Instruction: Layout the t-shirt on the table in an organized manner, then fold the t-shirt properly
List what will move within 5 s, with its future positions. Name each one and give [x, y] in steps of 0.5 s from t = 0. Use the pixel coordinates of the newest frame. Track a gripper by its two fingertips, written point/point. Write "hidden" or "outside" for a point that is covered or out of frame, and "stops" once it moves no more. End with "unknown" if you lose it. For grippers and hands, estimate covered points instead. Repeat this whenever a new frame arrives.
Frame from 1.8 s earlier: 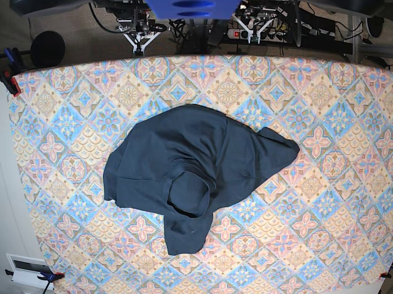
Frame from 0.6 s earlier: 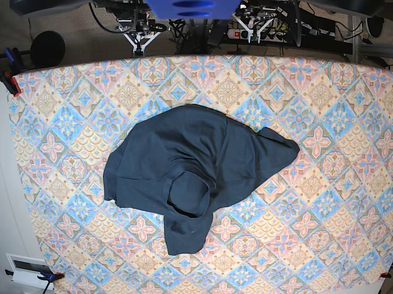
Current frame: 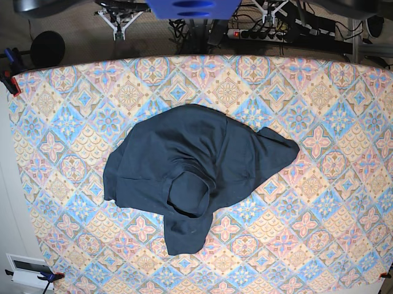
dark blue t-shirt: [193, 168] [193, 168] [193, 168] [193, 168] [193, 168] [193, 168] [193, 168] [193, 168] [191, 171] [181, 175] [160, 171]
robot's left gripper: outside outside [288, 17]/[287, 17] [290, 52]/[289, 52] [291, 82]/[291, 82] [283, 93]/[283, 93] [282, 93]/[281, 92] [282, 92]/[281, 92] [282, 91]/[281, 91] [284, 105]/[283, 105] [274, 144]/[274, 144]
robot's right gripper: [125, 12]/[125, 12] [100, 7]/[100, 7] [73, 41]/[73, 41] [97, 67]/[97, 67] [143, 120]/[143, 120] [201, 158]/[196, 162] [219, 160]/[204, 170] [206, 163]/[191, 172] [207, 187]/[206, 187] [107, 172]/[106, 172] [81, 143]/[80, 143]

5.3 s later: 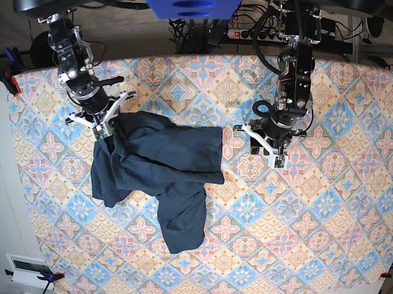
dark blue t-shirt: [161, 171] [160, 169] [160, 169] [160, 169] [160, 168] [160, 166] [160, 168] [160, 169] [176, 167] [195, 164] [231, 163]
robot's left gripper: [262, 150]/[253, 149] [260, 165]/[242, 164] [226, 184]/[209, 177] [210, 180]/[210, 180] [297, 180]/[297, 180] [294, 168]/[293, 168] [243, 171]/[243, 171] [233, 160]/[215, 153] [231, 150]/[214, 144] [283, 176]/[282, 176] [330, 189]/[329, 189]
robot's right gripper: [114, 127]/[113, 127] [149, 96]/[148, 97] [144, 96]/[143, 96] [143, 100]/[142, 100] [139, 111]/[134, 114] [193, 80]/[186, 87] [145, 99]/[137, 104] [129, 129]/[120, 133] [129, 133]/[120, 138] [118, 138]/[109, 142] [170, 126]/[161, 131]

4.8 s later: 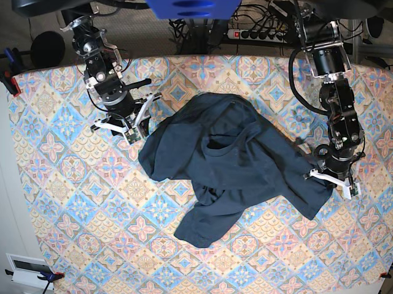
dark blue t-shirt: [230, 164] [233, 163] [235, 163] [235, 163] [234, 164] [234, 166] [234, 168] [229, 168] [221, 165] stops
robot's left gripper: [326, 187]/[326, 187] [337, 177]/[335, 178] [346, 169]/[341, 172] [343, 164]/[338, 166] [343, 165]/[338, 167] [330, 165]/[325, 167] [323, 142]/[318, 144] [308, 143]/[302, 143] [310, 163]/[305, 161] [290, 172]/[278, 165] [272, 173]/[263, 167]
robot's right gripper: [145, 128]/[136, 132] [209, 126]/[201, 133] [215, 107]/[203, 121] [191, 128]/[176, 142] [196, 108]/[183, 123] [183, 120]/[181, 123] [157, 144]/[157, 144] [131, 130]/[130, 131] [128, 136]/[127, 137] [127, 140]/[126, 141] [127, 141]/[126, 141]

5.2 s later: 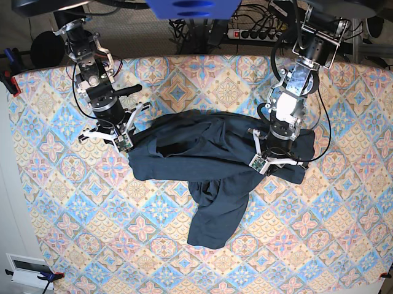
dark blue t-shirt: [221, 165] [221, 166] [221, 167] [221, 167] [221, 167] [215, 171] [211, 192] [257, 214] [324, 200] [317, 164] [251, 180]
robot's left gripper: [271, 174]/[270, 173] [267, 180]/[264, 177] [276, 167]/[260, 152] [269, 155]/[256, 139] [252, 157]/[245, 149] [268, 195]/[267, 195] [297, 256]/[296, 256] outside outside outside [233, 281]/[232, 280]
robot's right gripper: [126, 144]/[126, 144] [126, 155]/[125, 155] [126, 154]/[125, 154] [126, 154]/[125, 154] [126, 154]/[126, 154] [125, 155]/[125, 155] [136, 193]/[135, 193] [189, 222]/[188, 222] [318, 168]/[317, 169] [249, 197]/[248, 198] [135, 186]/[135, 186]

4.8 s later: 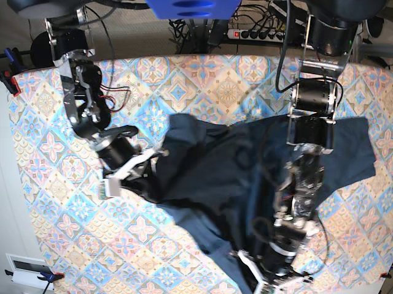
dark blue t-shirt: [258, 181] [237, 180] [219, 178] [217, 173] [217, 173] [217, 173] [217, 173] [217, 173] [208, 176] [200, 178] [200, 178]
robot's left gripper: outside [211, 279]/[209, 277] [271, 255]/[257, 250] [314, 218]/[299, 213] [326, 175]/[312, 171] [363, 166]/[352, 170] [339, 167]/[327, 171] [328, 157]/[328, 157] [348, 218]/[347, 218] [339, 215]/[323, 221] [316, 155]/[297, 158]
robot's right gripper: [166, 191]/[165, 191] [110, 193]/[110, 193] [108, 192]/[108, 192] [108, 192]/[108, 192] [101, 191]/[100, 191] [101, 190]/[101, 190] [102, 190]/[101, 190] [100, 191]/[99, 191] [76, 196]/[75, 196] [72, 180]/[71, 180] [76, 190]/[76, 190]

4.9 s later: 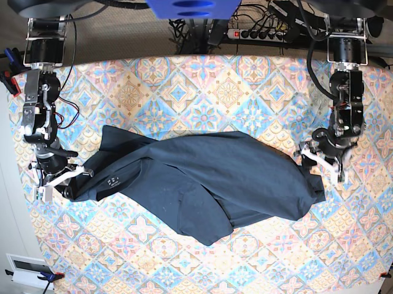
dark blue t-shirt: [200, 178] [201, 178] [201, 179] [207, 184] [218, 191] [220, 192] [217, 194] [217, 194] [212, 194] [203, 196] [191, 195]
robot's left gripper: [321, 164]/[302, 166] [288, 145]/[270, 147] [263, 147]/[244, 146] [233, 191]/[232, 191] [287, 228]/[285, 231] [283, 211]/[261, 217] [295, 175]/[275, 180] [292, 168]/[272, 173] [291, 168]/[271, 173] [293, 168]/[272, 173] [308, 169]/[285, 168]
robot's right gripper: [77, 191]/[77, 190] [67, 195]/[56, 191] [75, 144]/[61, 141] [84, 142]/[70, 138] [101, 132]/[88, 131] [149, 118]/[131, 124] [152, 117]/[136, 129] [167, 136]/[151, 148] [156, 126]/[141, 137] [134, 165]/[132, 166] [77, 174]/[75, 174]

